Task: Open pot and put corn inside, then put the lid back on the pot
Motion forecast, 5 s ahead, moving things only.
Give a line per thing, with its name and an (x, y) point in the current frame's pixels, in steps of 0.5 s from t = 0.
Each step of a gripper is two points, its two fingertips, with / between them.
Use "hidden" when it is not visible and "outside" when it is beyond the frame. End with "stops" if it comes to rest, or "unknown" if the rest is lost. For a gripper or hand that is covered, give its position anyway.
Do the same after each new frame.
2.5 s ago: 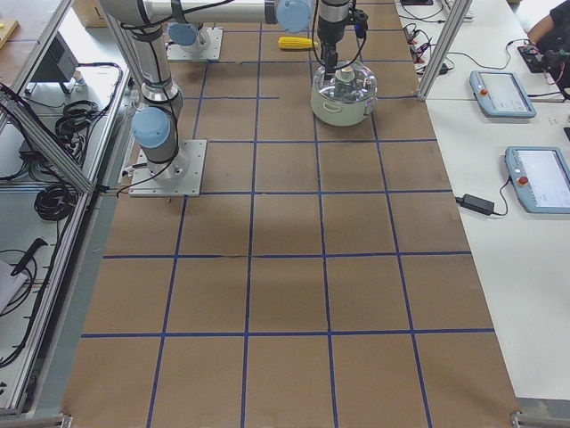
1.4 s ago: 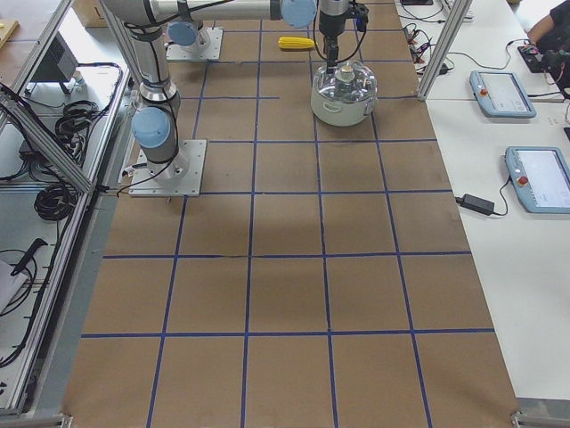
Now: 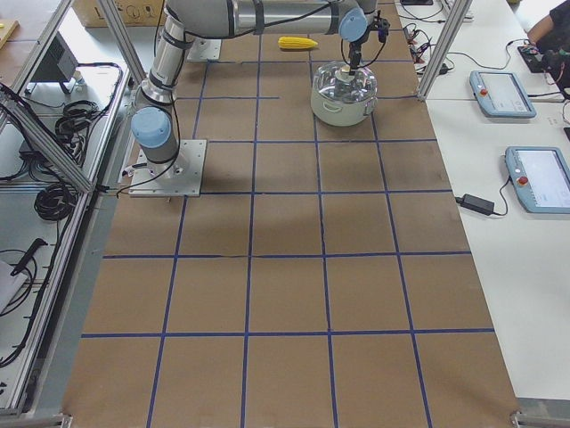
glass pot lid: (345, 81) (345, 81) (345, 81) (345, 81) (345, 80) (343, 72) (340, 59) (333, 59) (326, 67) (319, 74) (311, 82)
robot's left gripper: outside outside outside outside outside outside outside/(308, 4) (300, 13)/(299, 23) (294, 32)/(293, 42) (292, 37)/(291, 47) (297, 39)/(296, 43)
robot's right gripper: (351, 60)/(352, 75) (351, 62)/(351, 78) (348, 64)/(349, 78) (347, 68)/(347, 78) (346, 69)/(346, 77) (345, 65)/(345, 73) (341, 46)/(341, 55) (336, 43)/(337, 52) (317, 61)/(317, 70) (315, 69)/(314, 79) (315, 68)/(314, 78)

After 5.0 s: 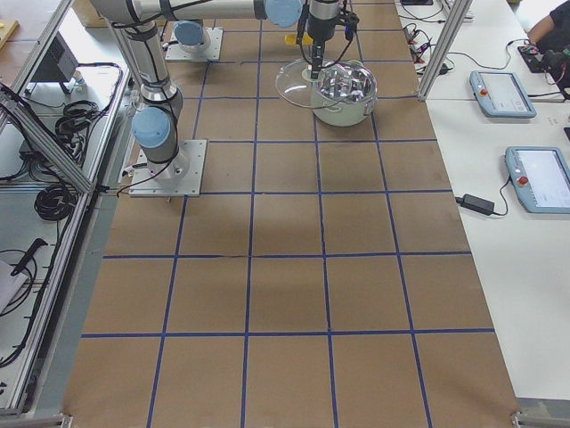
glass pot lid: (311, 83) (311, 83) (312, 83) (318, 83) (328, 86) (332, 81) (326, 63) (326, 59) (327, 55) (328, 55) (331, 58)
yellow corn cob: (305, 39) (325, 45) (345, 51) (350, 67) (346, 82) (342, 92) stops
robot's left gripper: (298, 38)/(297, 42) (317, 37)/(317, 40) (336, 48)/(337, 50) (342, 69)/(343, 72) (341, 75)/(342, 82) (344, 56)/(347, 68) (337, 5)/(340, 16) outside outside outside outside
robot's right gripper: (315, 68)/(314, 78) (315, 68)/(314, 78) (316, 68)/(315, 78) (318, 68)/(317, 77) (330, 76)/(330, 86) (334, 75)/(334, 85) (321, 43)/(320, 53) (326, 38)/(326, 49) (328, 39)/(328, 50) (329, 45)/(329, 55) (325, 45)/(325, 55)

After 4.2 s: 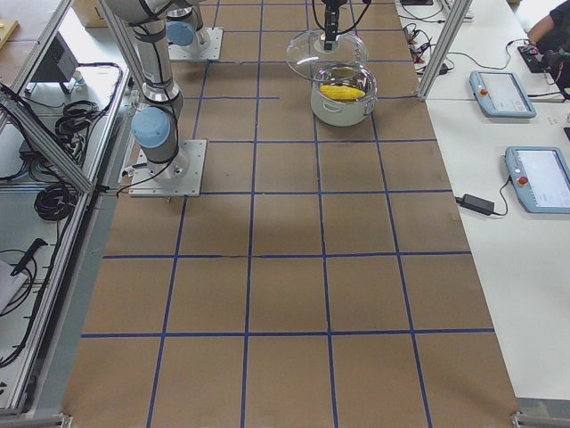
glass pot lid: (327, 53) (330, 56) (332, 59) (335, 62) (338, 65) (341, 69) (344, 72) (344, 75) (345, 77) stops
robot's right gripper: (328, 41)/(328, 51) (328, 44)/(328, 54) (330, 51)/(329, 60) (337, 49)/(337, 59) (342, 45)/(343, 54) (345, 53)/(347, 62) (345, 60)/(347, 69) (345, 65)/(347, 73) (347, 67)/(348, 76) stops

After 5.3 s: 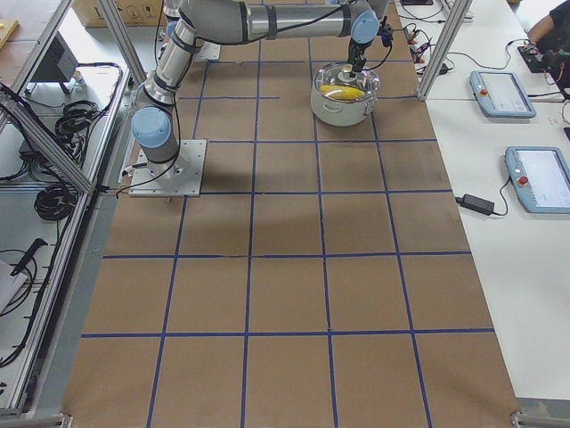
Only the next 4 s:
robot's right gripper: (349, 64)/(352, 77) (349, 66)/(351, 77) (348, 67)/(349, 76) (347, 67)/(349, 76) (348, 66)/(349, 75) (349, 64)/(351, 76) (360, 61)/(361, 75) (368, 63)/(371, 81) (342, 64)/(344, 83)

